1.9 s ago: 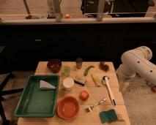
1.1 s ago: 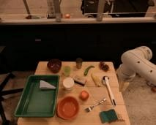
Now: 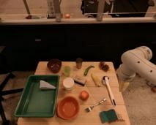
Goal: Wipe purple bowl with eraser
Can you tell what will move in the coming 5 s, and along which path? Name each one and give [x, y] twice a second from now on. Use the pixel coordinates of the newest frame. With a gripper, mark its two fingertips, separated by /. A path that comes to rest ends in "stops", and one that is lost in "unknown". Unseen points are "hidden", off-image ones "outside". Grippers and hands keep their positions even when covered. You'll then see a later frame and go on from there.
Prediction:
robot's right gripper: [121, 90]/[116, 73] [121, 90]/[116, 73] [121, 90]/[116, 73] [121, 90]/[116, 73] [108, 90]/[105, 73] [100, 89]/[100, 73] [100, 89]/[100, 73] [99, 90]/[100, 75] [95, 88]/[97, 73] [92, 88]/[95, 73] [88, 88]/[91, 74]

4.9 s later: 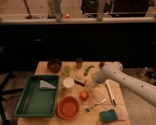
whiteboard eraser: [80, 81] [80, 81] [80, 81] [80, 81] [80, 81] [80, 81] [80, 81] [81, 82] [87, 78] [92, 74] [81, 72]
robot's right gripper: [88, 88]/[92, 74] [86, 87]/[89, 73] [83, 88]/[86, 74] [81, 88]/[84, 75] [81, 88]/[84, 76] [81, 89]/[84, 77] [82, 85]/[83, 81] [83, 83]/[84, 83] [93, 82]/[93, 81] [99, 78]/[99, 77] [89, 75]/[89, 74]

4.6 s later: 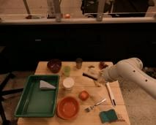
whiteboard eraser: [91, 74] [78, 71] [68, 68] [65, 67] [65, 67] [61, 59] [58, 60] [56, 61] [54, 61] [55, 63] [55, 64]
robot's right gripper: [98, 78]/[98, 77] [85, 74]/[85, 73] [74, 70]/[74, 69] [72, 70]/[72, 69] [72, 70]/[72, 69] [68, 61]/[68, 60] [65, 61]/[66, 60] [61, 61]/[61, 61] [59, 61]/[59, 60] [60, 62]/[60, 61] [61, 65]/[61, 64]

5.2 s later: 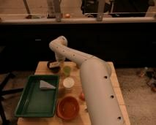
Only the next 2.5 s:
whiteboard eraser: [56, 65] [54, 64] [56, 63] [59, 61] [59, 62] [54, 65]
robot's right gripper: [61, 65]/[61, 64] [59, 63]/[59, 63] [59, 62]/[59, 61] [65, 60]/[65, 60] [66, 61]/[66, 61] [57, 65]/[57, 65]

